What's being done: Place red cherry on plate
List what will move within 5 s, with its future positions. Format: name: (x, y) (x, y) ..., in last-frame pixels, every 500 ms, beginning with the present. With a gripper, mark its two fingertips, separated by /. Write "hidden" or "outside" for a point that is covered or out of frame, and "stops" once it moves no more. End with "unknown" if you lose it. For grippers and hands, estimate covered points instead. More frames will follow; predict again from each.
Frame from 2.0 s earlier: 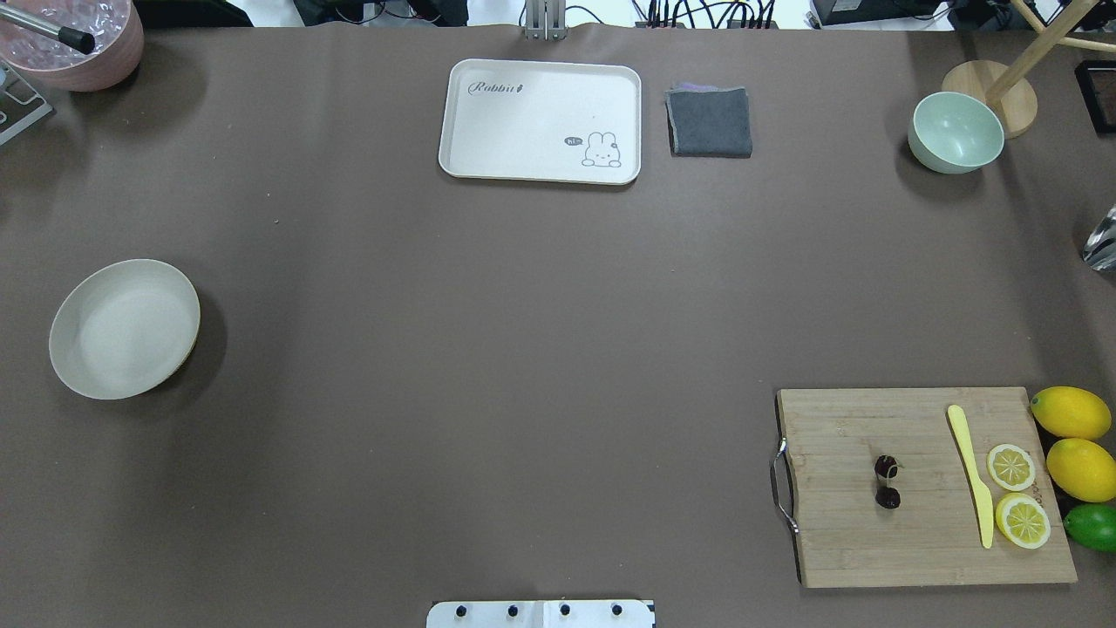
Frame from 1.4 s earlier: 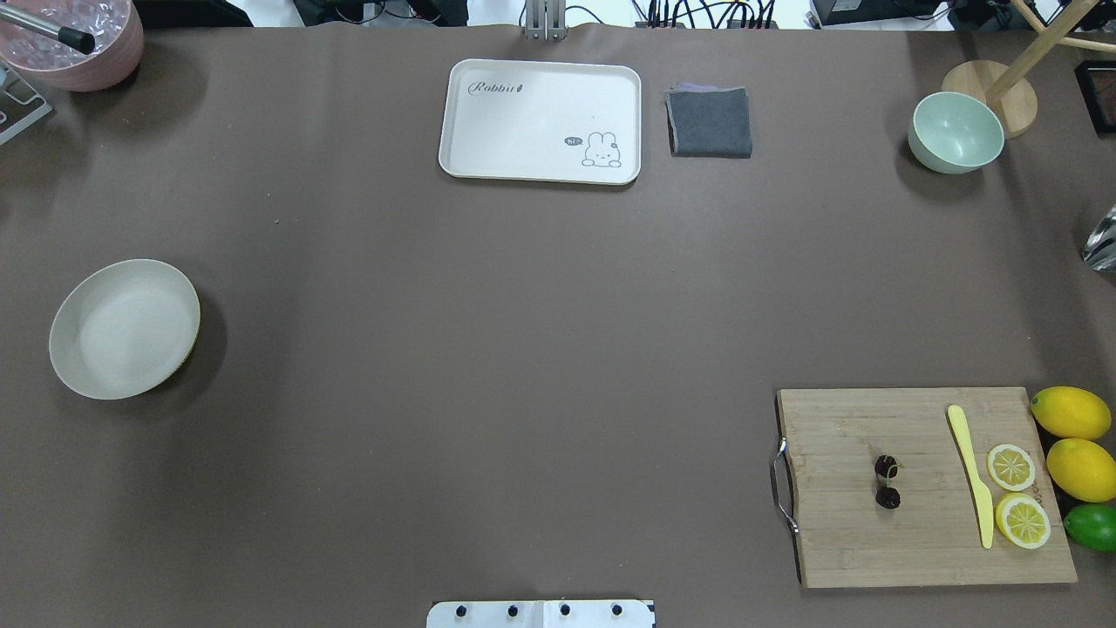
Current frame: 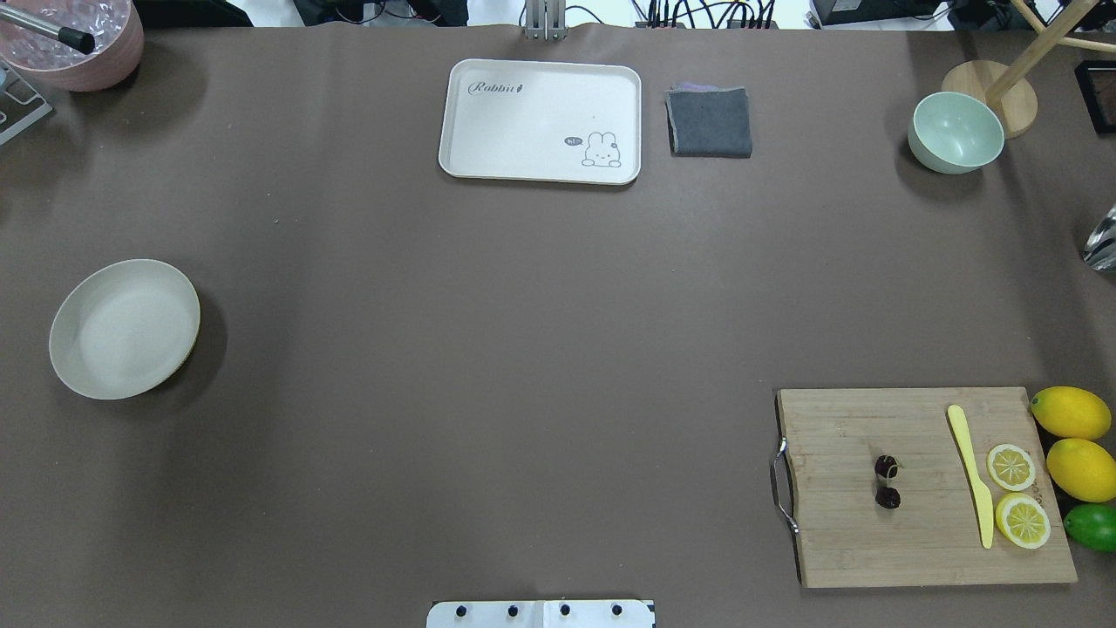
round cream plate: (124, 328) (124, 328) (124, 328) (124, 328) (124, 328) (124, 328) (124, 328) (126, 335) (127, 347) (178, 269) (339, 240)
robot's left gripper: outside outside outside (15, 228)/(73, 234) (11, 278)/(60, 288) (22, 301)/(66, 313) (43, 310)/(82, 321) (70, 317)/(72, 318) (70, 322)/(72, 322) (114, 241)/(116, 241) (272, 229)/(274, 229)

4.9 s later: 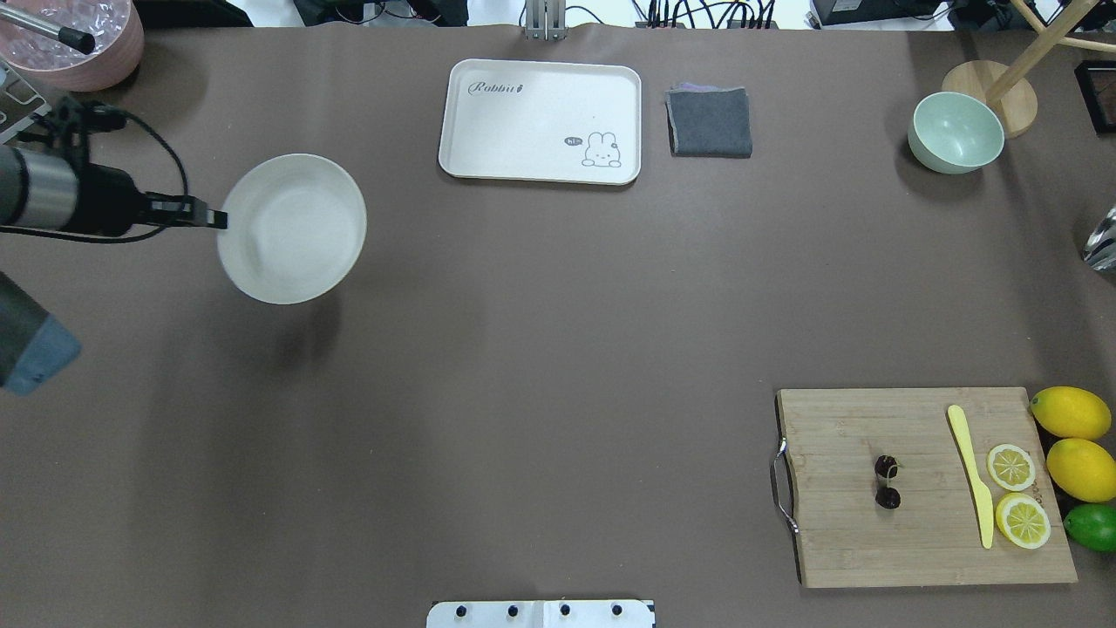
round cream plate: (291, 229) (459, 268) (527, 325) (541, 348) stops
robot's left gripper: (223, 221)/(225, 221) (380, 260)/(382, 259) (465, 325)/(467, 325) (468, 346)/(471, 346) (460, 343)/(476, 343) (406, 291)/(467, 287) (366, 253)/(427, 247) (327, 226)/(389, 225) (310, 227)/(373, 226) stops
robot's right gripper: outside outside outside outside (965, 184)/(1038, 197) (844, 237)/(913, 250) (867, 337)/(934, 345) (859, 405)/(926, 411) (854, 447)/(921, 452) (865, 457)/(912, 460) (889, 456)/(891, 456)

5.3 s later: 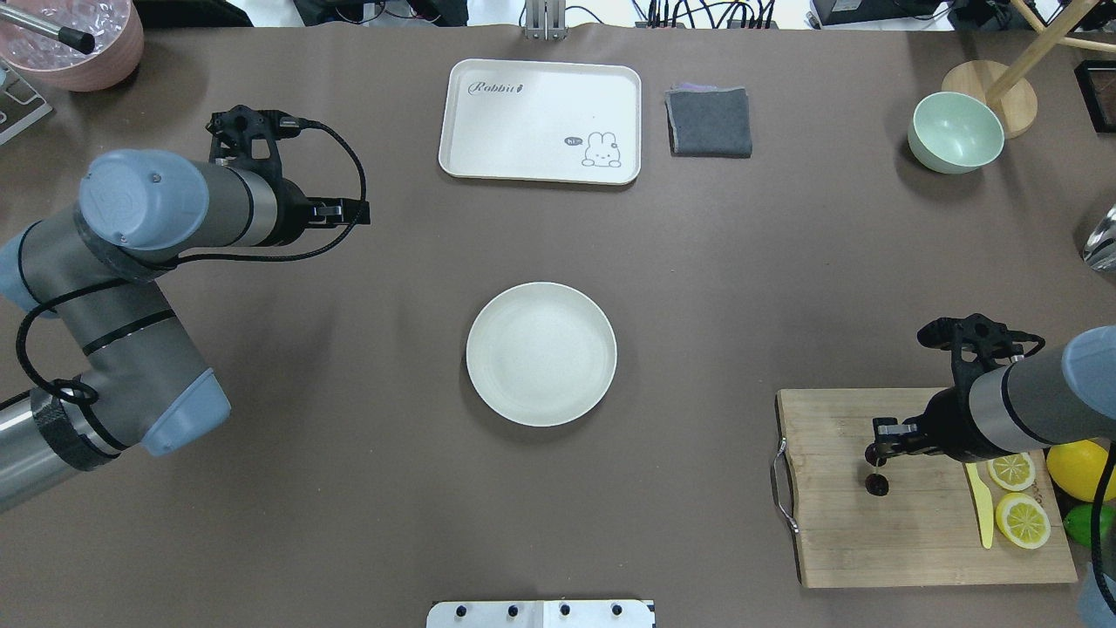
pair of dark red cherries: (875, 469) (758, 408) (638, 347) (579, 339) (546, 352) stops
robot's left gripper: (298, 217)/(360, 216) (220, 205)/(285, 214) (118, 204)/(186, 217) (55, 204)/(127, 216) (45, 205)/(117, 217) (43, 205)/(116, 216) (17, 206)/(88, 216) outside outside outside outside
robot's right gripper: (879, 446)/(881, 446) (768, 388)/(769, 388) (633, 319)/(634, 319) (561, 313)/(563, 313) (544, 327)/(548, 327) (505, 317)/(557, 321) (626, 275)/(698, 281) (866, 226)/(943, 222) outside outside outside

